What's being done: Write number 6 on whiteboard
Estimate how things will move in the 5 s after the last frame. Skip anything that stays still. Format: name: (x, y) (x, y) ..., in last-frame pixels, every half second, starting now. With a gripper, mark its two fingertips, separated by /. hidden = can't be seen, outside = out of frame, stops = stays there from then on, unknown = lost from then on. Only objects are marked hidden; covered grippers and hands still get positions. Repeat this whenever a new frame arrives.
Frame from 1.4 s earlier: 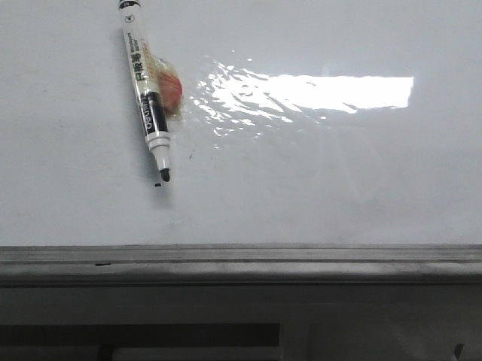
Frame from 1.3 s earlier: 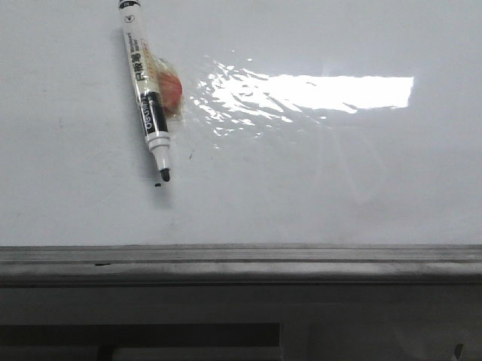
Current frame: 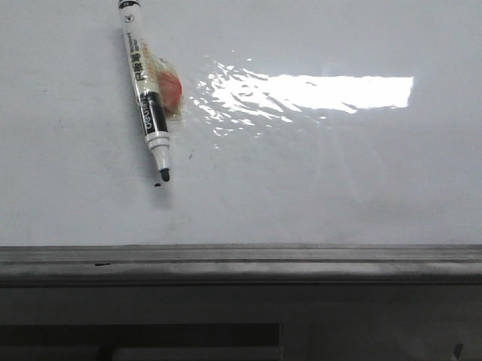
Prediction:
whiteboard marker with taped red magnet: (148, 89) (148, 89) (148, 89) (148, 89) (148, 89) (148, 89) (148, 89) (152, 75) (144, 126) (150, 138) (164, 94)
left gripper: outside outside outside outside (57, 134)/(12, 165) (127, 114)/(77, 46) (176, 135)/(153, 30) (183, 142)/(162, 38) (110, 222)/(104, 153) (78, 245)/(91, 201) (92, 199)/(108, 158)

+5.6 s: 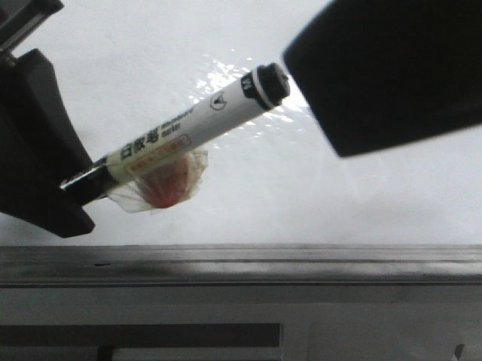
whiteboard marker with taped red magnet: (166, 141) (163, 145) (161, 147) (167, 144) (198, 128) (190, 149) (165, 192) (189, 222) (204, 230) (218, 202) (233, 168)
left gripper: (81, 229)/(98, 188) (88, 220)/(105, 178) (87, 217)/(104, 176) (93, 217)/(110, 176) (119, 230)/(137, 186) (107, 249)/(126, 201) (72, 300)/(95, 248) (76, 298)/(101, 235) (84, 302)/(112, 240) (100, 281)/(126, 225) (119, 253)/(140, 203)
right gripper: (311, 105)/(316, 68) (294, 180)/(285, 49) (244, 180)/(267, 57) (183, 173)/(230, 69) (98, 136)/(148, 90) (115, 105)/(169, 87) (127, 143)/(169, 124) (71, 232)/(130, 186) (100, 228)/(151, 196) (127, 203)/(173, 169) (147, 180)/(192, 135)

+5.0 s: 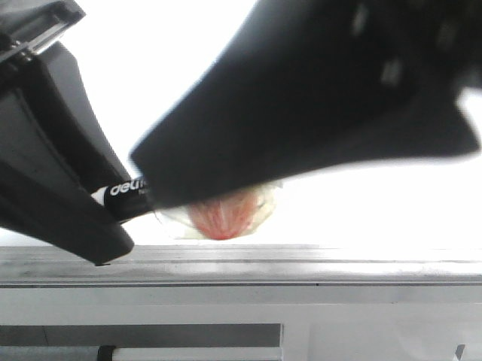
whiteboard marker with taped red magnet: (233, 168) (233, 167) (232, 155) (226, 152) (235, 134) (249, 121) (265, 124) (271, 131) (288, 92) (421, 18) hidden
left gripper: (119, 253)/(140, 203) (119, 253)/(140, 203) (124, 237)/(143, 190) (123, 229)/(141, 184) (138, 211)/(152, 167) (153, 206)/(166, 160) (162, 216)/(178, 167) (163, 223)/(179, 173) (145, 109)/(152, 62) outside outside
right gripper: (147, 180)/(192, 135) (173, 61)/(217, 44) outside (298, 34)/(328, 8) (328, 79)/(340, 44) (274, 134)/(294, 89) (247, 154)/(266, 110) (247, 162)/(265, 118) (278, 116)/(295, 76) outside outside

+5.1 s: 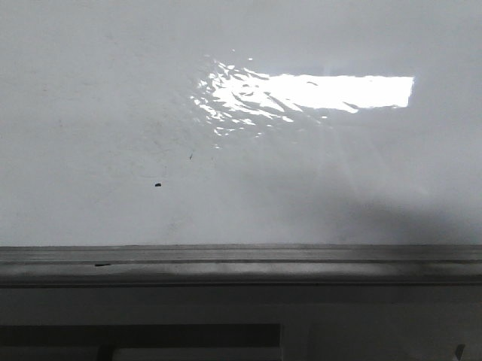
whiteboard marker with taped red magnet: hidden (404, 22) (398, 45) (399, 101) (438, 161) (443, 169) (414, 150) (385, 130) hidden hidden (288, 39)
right gripper: outside (404, 32)/(410, 8) (395, 53)/(402, 32) (395, 110)/(401, 88) (435, 173)/(440, 149) (441, 181)/(446, 157) (411, 159)/(417, 135) (380, 136)/(389, 113) outside outside (287, 51)/(296, 10)

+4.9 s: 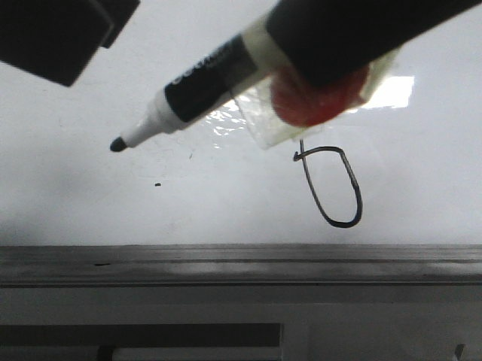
whiteboard marker with taped red magnet: (292, 42) (274, 32) (265, 39) (271, 45) (255, 53) (239, 60) (223, 68) (192, 69) (179, 72) (179, 73) (181, 79)
left gripper: (84, 66)/(122, 27) (167, 124)/(196, 76) (225, 188)/(236, 127) (227, 190)/(241, 139) (230, 176)/(227, 124) (232, 162)/(213, 109) (235, 148)/(200, 94) (235, 111)/(202, 125) (249, 67)/(209, 132) (256, 54)/(213, 129) (257, 55)/(215, 130)
right gripper: (291, 56)/(300, 14) (274, 39)/(284, 1) (265, 48)/(276, 5) (273, 57)/(282, 11) outside outside outside outside outside outside outside

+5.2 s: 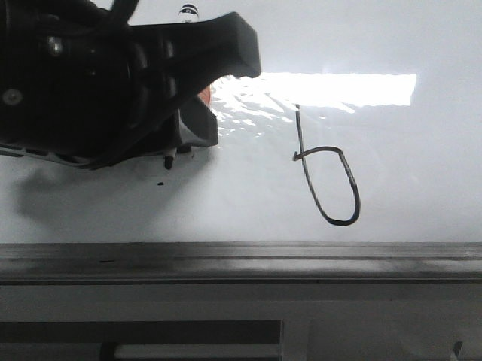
whiteboard marker with taped red magnet: (182, 83) (181, 74) (175, 77) (174, 77) (174, 77) (174, 77) (175, 77) (178, 77) stops
left gripper: (258, 56)/(217, 130) (276, 29)/(269, 99) (158, 17)/(199, 17) outside (63, 2)/(38, 0) (88, 43)/(58, 30) (41, 99)/(27, 81) outside outside outside outside

